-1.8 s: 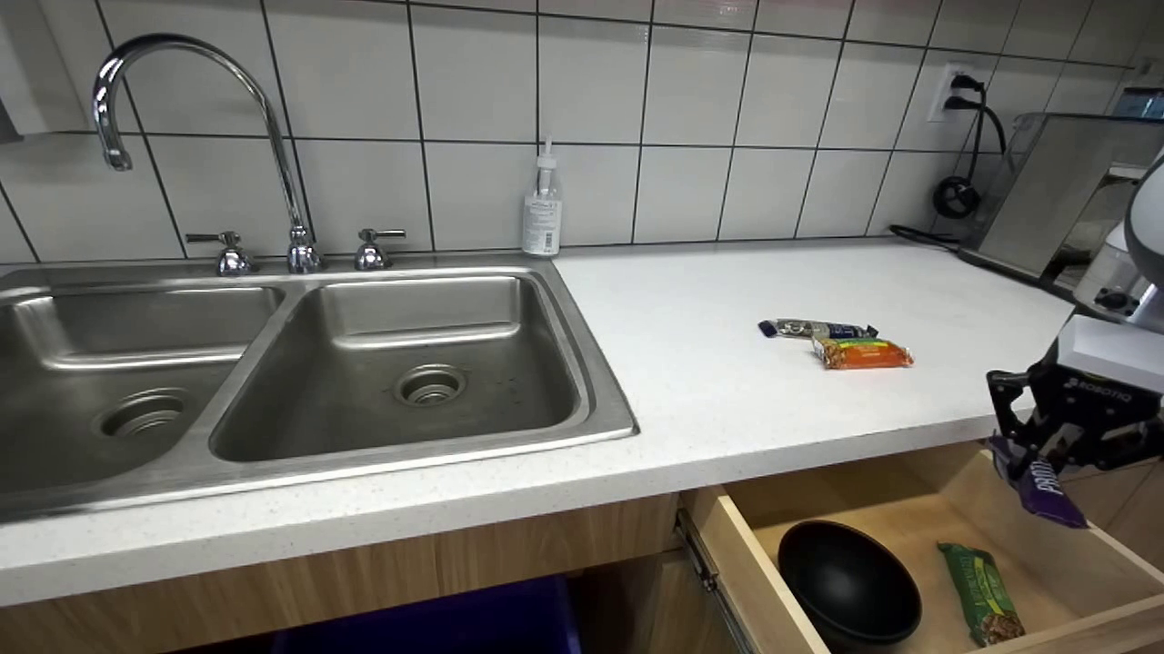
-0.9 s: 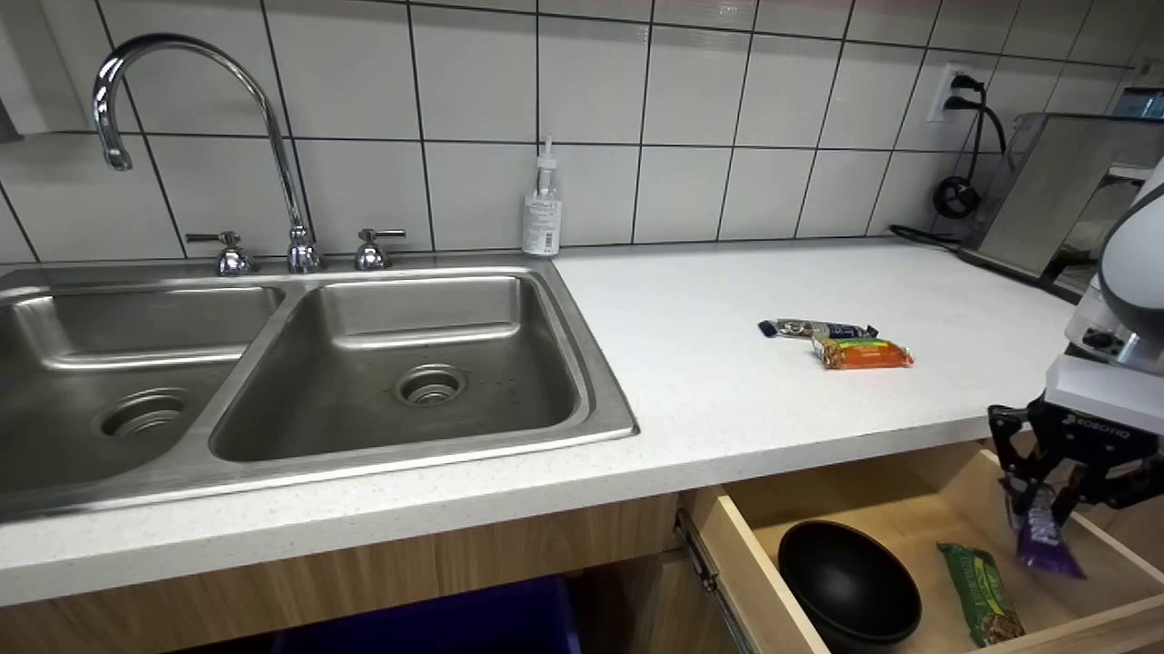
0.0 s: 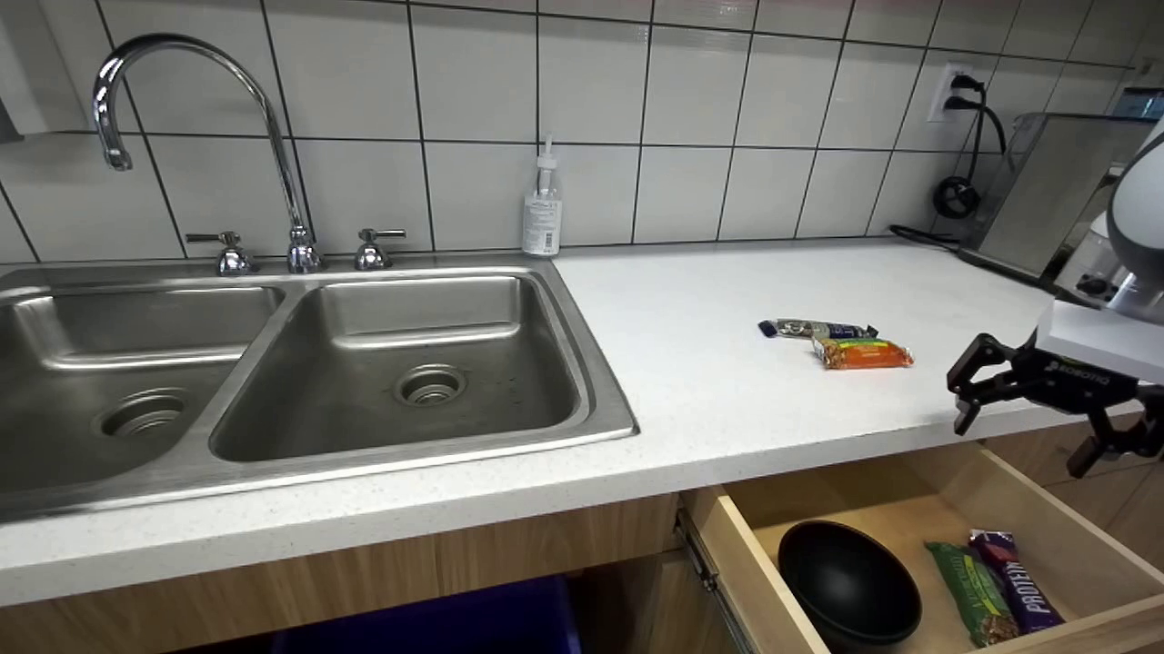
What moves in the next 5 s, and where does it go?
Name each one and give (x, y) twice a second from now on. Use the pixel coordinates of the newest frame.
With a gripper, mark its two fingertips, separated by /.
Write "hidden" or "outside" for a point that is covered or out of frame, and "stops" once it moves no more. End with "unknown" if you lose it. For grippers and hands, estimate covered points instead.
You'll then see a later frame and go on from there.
gripper: (1067, 470)/(962, 434) (1046, 427)/(947, 391) (1011, 377)/(921, 342) (971, 341)/(889, 308) (932, 341)/(856, 312) (894, 348)/(824, 321) (885, 355)/(818, 327) (886, 360)/(819, 332) (883, 356)/(817, 328) (884, 351)/(818, 321) (895, 358)/(827, 327)

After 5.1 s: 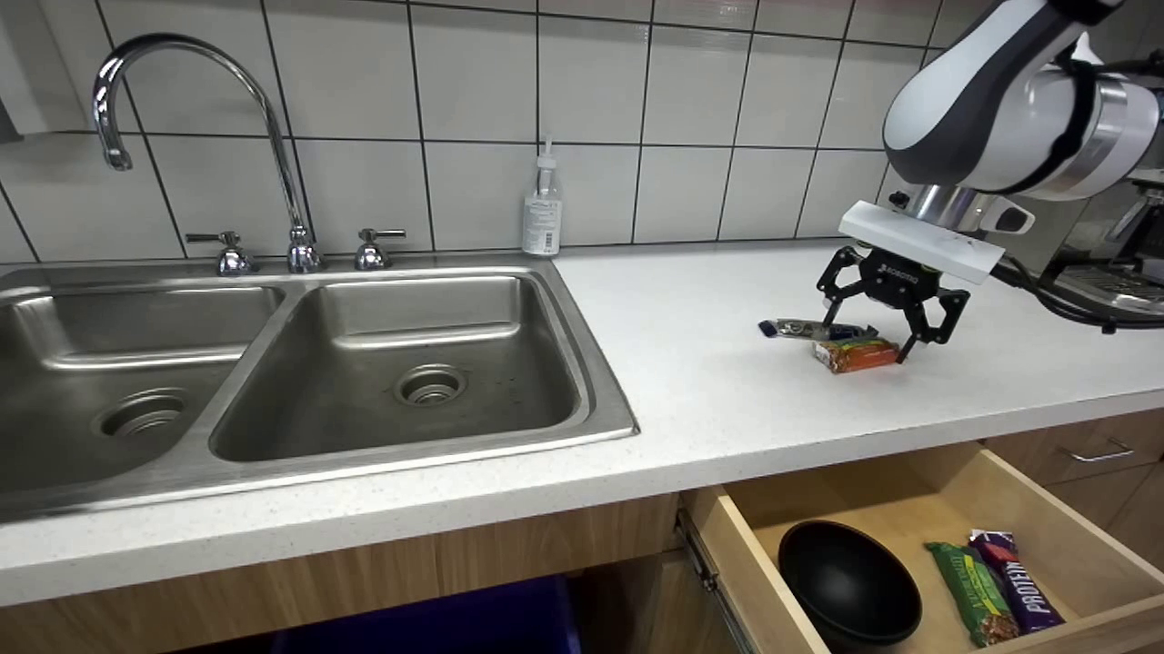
orange granola bar: (857, 354) (857, 354) (857, 354) (857, 354) (857, 354) (856, 354) (855, 354) (855, 354) (855, 354) (878, 357) (922, 383)
gripper: (897, 359)/(828, 328) (903, 363)/(833, 331) (904, 367)/(835, 336) (905, 371)/(835, 340) (902, 369)/(833, 338) (898, 368)/(831, 338) (892, 369)/(831, 342) (875, 364)/(845, 350) (876, 361)/(845, 347) (896, 363)/(863, 348) (939, 392)/(900, 375)

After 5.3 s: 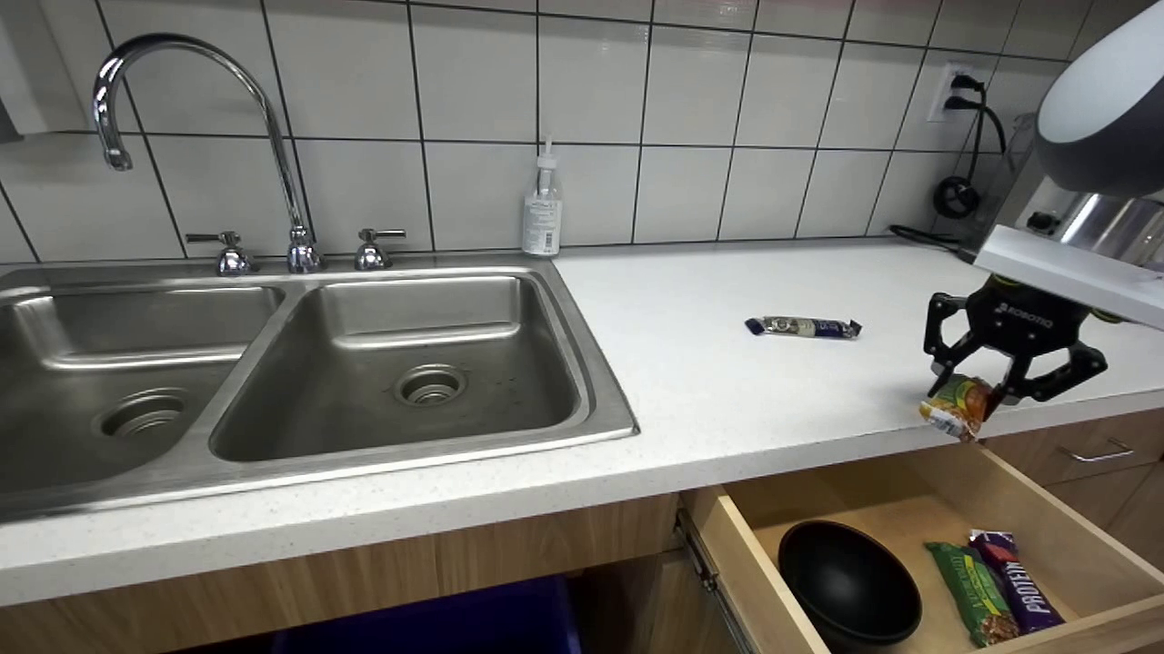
orange granola bar: (958, 407) (1004, 444) (1030, 470) (1037, 483) (1015, 480) (987, 502) (955, 529) stops
gripper: (976, 415)/(933, 396) (1027, 456)/(979, 434) (1058, 481)/(1006, 457) (1062, 492)/(1011, 468) (1038, 490)/(991, 468) (1034, 504)/(968, 475) (1055, 500)/(953, 457) (1053, 469)/(953, 425) (1035, 413)/(941, 368) (1014, 379)/(925, 335) (975, 339)/(896, 298)

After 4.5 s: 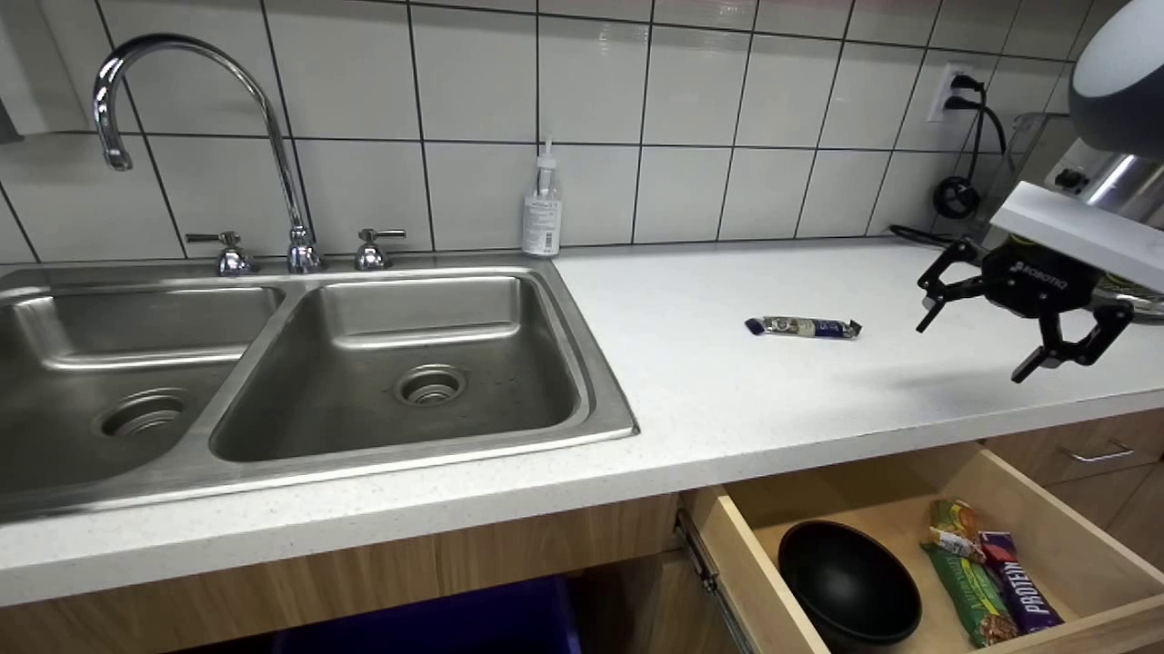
gripper: (1012, 376)/(923, 332) (972, 338)/(893, 297) (921, 332)/(852, 294) (881, 324)/(819, 289) (856, 320)/(799, 288) (839, 326)/(785, 297) (829, 330)/(777, 302) (827, 329)/(776, 303) (824, 326)/(773, 299) (828, 327)/(775, 300) (834, 337)/(780, 310)

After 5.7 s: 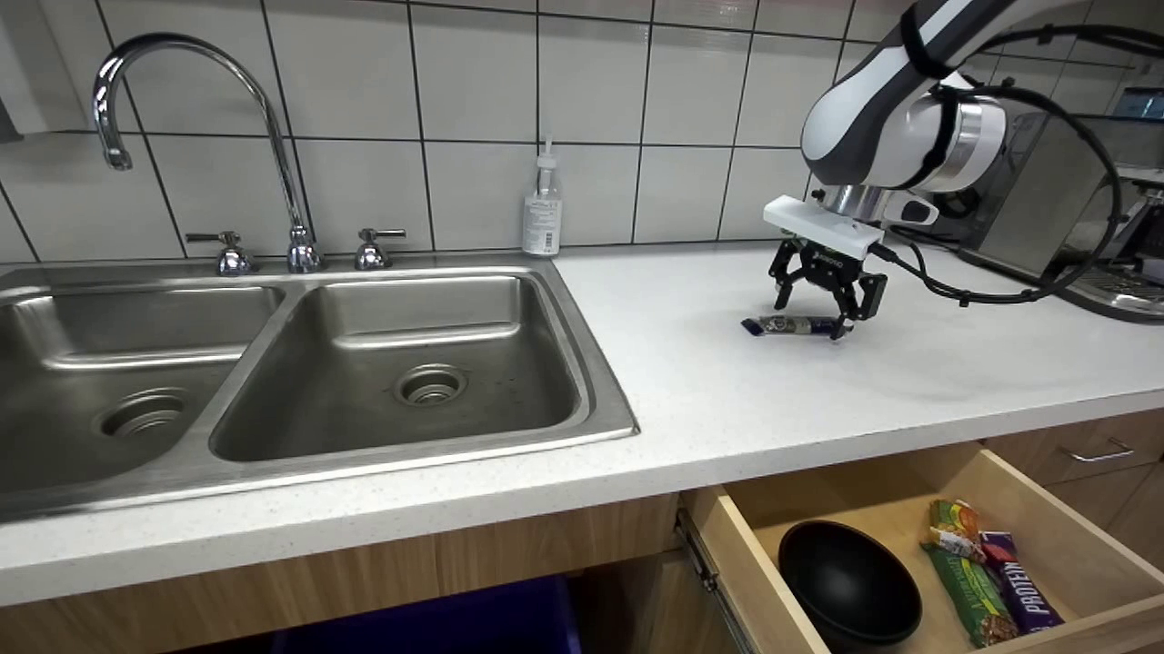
blue and silver snack bar: (798, 325) (798, 326) (799, 327) (800, 329) (805, 331) (826, 338) (856, 356) (896, 385) (941, 424) (986, 466) (1002, 477)
gripper: (834, 337)/(780, 311) (833, 338)/(781, 312) (816, 336)/(793, 325) (813, 334)/(796, 326) (818, 336)/(801, 327) (841, 342)/(822, 332) (872, 362)/(851, 351) (910, 391)/(886, 379) (955, 431)/(927, 417) (1001, 472)/(969, 456) (1019, 482)/(985, 465)

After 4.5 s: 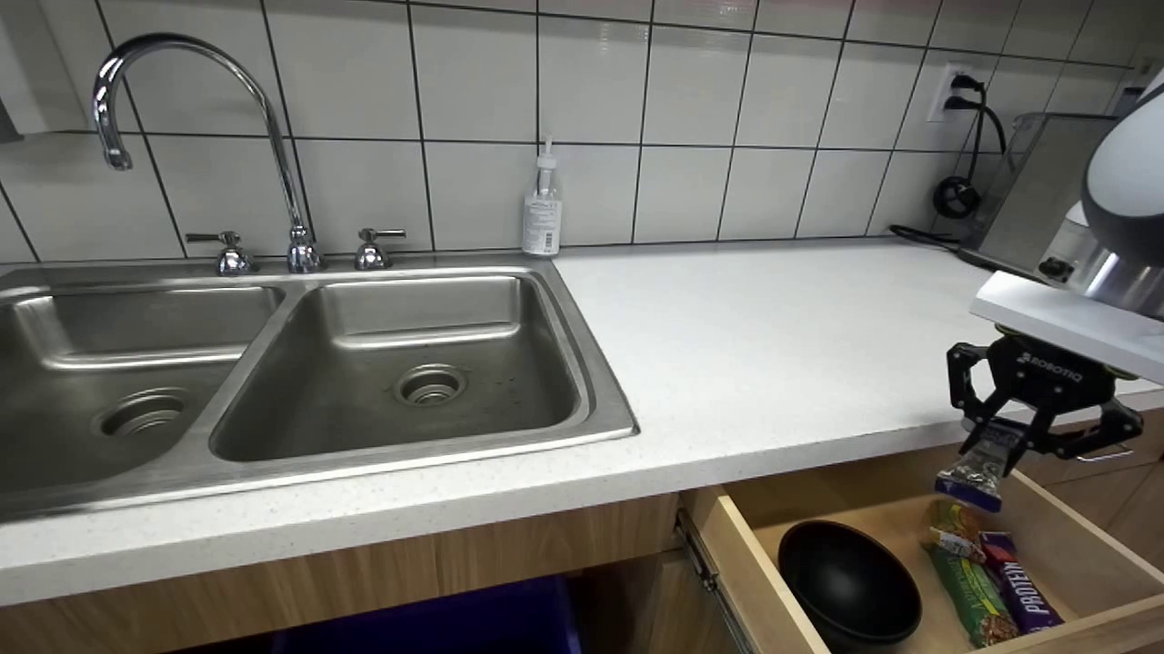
blue and silver snack bar: (984, 465) (1002, 477) (1003, 489) (1001, 503) (997, 547) (995, 589) stops
gripper: (999, 470)/(966, 454) (1018, 481)/(985, 465) (1022, 496)/(988, 479) (1020, 510)/(986, 493) (1039, 519)/(966, 485) (1063, 520)/(952, 472) (1084, 524)/(964, 482) (1136, 542)/(1003, 510) outside/(1058, 554) outside/(1114, 595) outside/(1154, 635)

